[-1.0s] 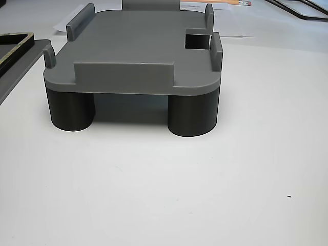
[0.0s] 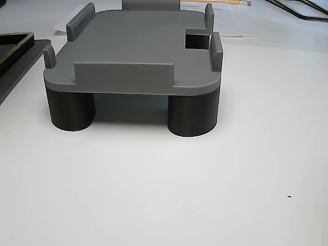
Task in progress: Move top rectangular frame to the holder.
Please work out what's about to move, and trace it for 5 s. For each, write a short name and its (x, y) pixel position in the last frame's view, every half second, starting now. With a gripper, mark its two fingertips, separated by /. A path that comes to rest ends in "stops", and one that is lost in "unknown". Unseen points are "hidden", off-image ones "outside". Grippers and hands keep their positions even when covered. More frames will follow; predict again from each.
black rectangular frame with tape: (4, 49) (4, 49) (4, 49) (4, 49) (4, 49) (4, 49) hidden hidden hidden hidden (99, 3)
black robot gripper: outside outside (5, 34)/(27, 29) (4, 44)/(27, 43) (7, 48)/(25, 49) (14, 49)/(22, 50) outside outside outside outside outside

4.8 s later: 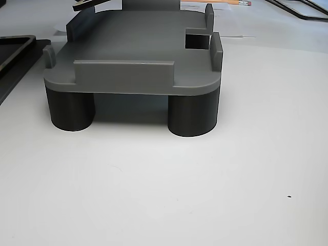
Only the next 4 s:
black rectangular frame with tape: (90, 2) (113, 5) (135, 9) (144, 13) (143, 17) (142, 22) (142, 27) (141, 33) (141, 37)
black robot gripper: outside outside (68, 30)/(78, 26) (67, 32)/(77, 29) (65, 37)/(75, 34) (63, 42)/(72, 39) outside outside outside

